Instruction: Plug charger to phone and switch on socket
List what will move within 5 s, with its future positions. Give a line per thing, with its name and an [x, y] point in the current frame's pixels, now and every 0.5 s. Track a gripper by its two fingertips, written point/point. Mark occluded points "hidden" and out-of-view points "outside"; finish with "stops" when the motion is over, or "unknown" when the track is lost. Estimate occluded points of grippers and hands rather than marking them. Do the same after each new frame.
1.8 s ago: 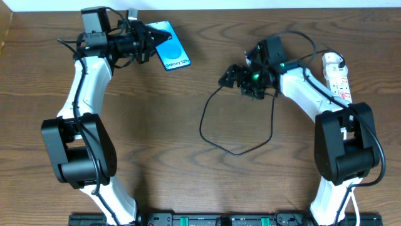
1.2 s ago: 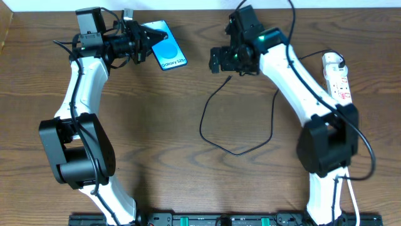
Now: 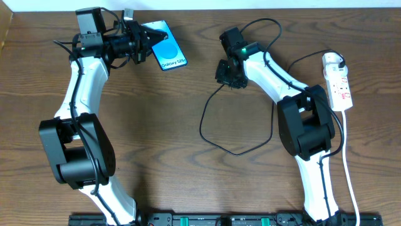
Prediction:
blue-screen smartphone: [164, 45] [164, 45] [164, 45] [164, 45] [164, 43] [156, 38] [145, 36] stops
robot's left gripper: [166, 36]/[166, 36] [166, 36]/[166, 36] [166, 37]/[166, 36] [166, 36]/[166, 36] [166, 36]/[166, 35] [165, 29]/[165, 28] [141, 27]/[141, 26] stops
robot's right gripper: [217, 80]/[225, 82] [218, 80]/[224, 82] [217, 79]/[217, 79] [209, 77]/[209, 77] [219, 79]/[219, 79] [210, 79]/[210, 79] [195, 90]/[210, 89] [199, 97]/[213, 97] [203, 95]/[212, 96] [208, 94]/[208, 94] [194, 92]/[194, 92]

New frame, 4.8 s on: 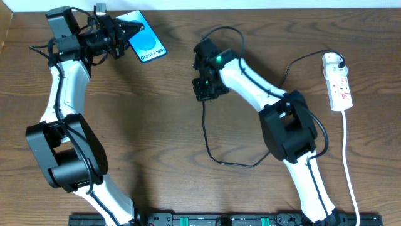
blue-screen smartphone: [141, 36] [146, 37] [154, 36] [157, 33] [160, 30] [159, 28] stops
black charging cable: [270, 110] [271, 109] [268, 107] [264, 104] [260, 102] [259, 100] [258, 100] stops
robot's left gripper: [142, 27]/[142, 27] [149, 28]/[149, 27] [157, 29]/[157, 28] [163, 28]/[163, 28] [161, 19]/[162, 18] stops
robot's right gripper: [199, 97]/[199, 97] [204, 85]/[204, 85] [199, 76]/[199, 76] [195, 71]/[195, 71] [187, 72]/[187, 72] [185, 67]/[185, 67] [183, 66]/[183, 66] [183, 64]/[183, 64] [183, 64]/[183, 64] [181, 62]/[181, 62] [180, 61]/[180, 61]

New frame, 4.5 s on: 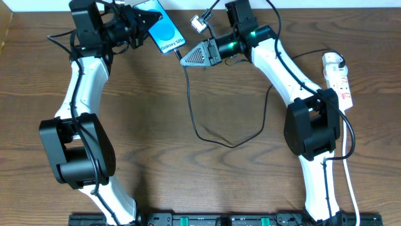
blue-screen smartphone: [159, 26] [158, 25] [157, 25] [156, 24] [157, 25] [158, 26] [159, 34] [163, 64] [168, 85] [177, 99] [178, 102]
black charging cable: [256, 99] [256, 98] [256, 98] [255, 98] [254, 97] [253, 98] [252, 101] [251, 110] [251, 118] [254, 122] [256, 123]
robot's left gripper: [162, 17]/[162, 16] [161, 17]/[161, 16] [160, 17]/[161, 16] [159, 16]/[159, 15] [162, 16]/[163, 16] [164, 17]/[164, 17] [161, 23]/[161, 22] [167, 59]/[167, 59] [176, 82]/[176, 81] [182, 94]/[182, 94] [182, 97]/[183, 97]
robot's right gripper: [181, 62]/[181, 62] [180, 61]/[180, 61] [179, 61]/[179, 61] [177, 58]/[177, 58] [175, 60]/[175, 60] [175, 60]/[175, 60] [188, 49]/[188, 50] [206, 55]/[211, 58] [215, 71]/[225, 72] [216, 73]/[227, 73] [216, 76]/[227, 76]

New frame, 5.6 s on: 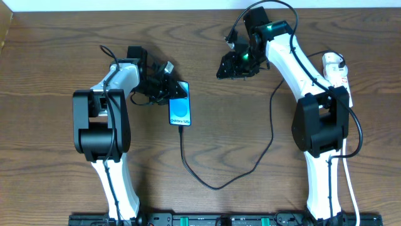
robot's left gripper: [179, 99]/[186, 96] [174, 99]/[182, 95] [163, 96]/[173, 93] [150, 88]/[162, 85] [126, 55]/[152, 50] [123, 54]/[154, 49] stops
robot's right gripper: [216, 76]/[228, 76] [216, 76]/[228, 76] [216, 76]/[228, 76] [218, 77]/[228, 76] [240, 54]/[253, 51] [313, 43]/[324, 46] [361, 56]/[364, 58] [358, 72]/[358, 72] [350, 76]/[350, 76] [349, 75]/[349, 75] [346, 74]/[346, 74]

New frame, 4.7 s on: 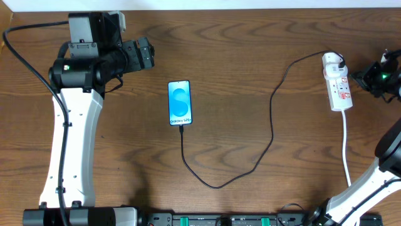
robot's right gripper: [346, 74]/[346, 74] [346, 74]/[346, 74] [345, 76]/[345, 76] [342, 78]/[342, 78] [340, 77]/[340, 77] [340, 77]/[340, 77] [339, 77]/[339, 77] [338, 78]/[338, 78] [336, 80]/[336, 80] [337, 80]/[337, 80] [357, 73]/[357, 73]

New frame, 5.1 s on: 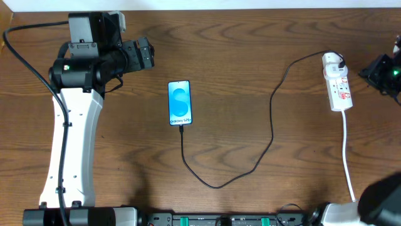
robot's left gripper: [122, 54]/[154, 49] [122, 54]/[154, 49] [122, 54]/[154, 49] [122, 54]/[154, 49] [122, 54]/[154, 49] [122, 54]/[154, 49] [122, 54]/[154, 49] [122, 54]/[154, 49] [122, 54]/[154, 49] [121, 54]/[153, 49] [115, 59]/[148, 57]
robot's right gripper: [358, 71]/[358, 71] [333, 71]/[365, 75] [331, 88]/[363, 92] [336, 68]/[373, 69] [321, 88]/[362, 87] [311, 114]/[349, 113] [305, 124]/[340, 123] stops

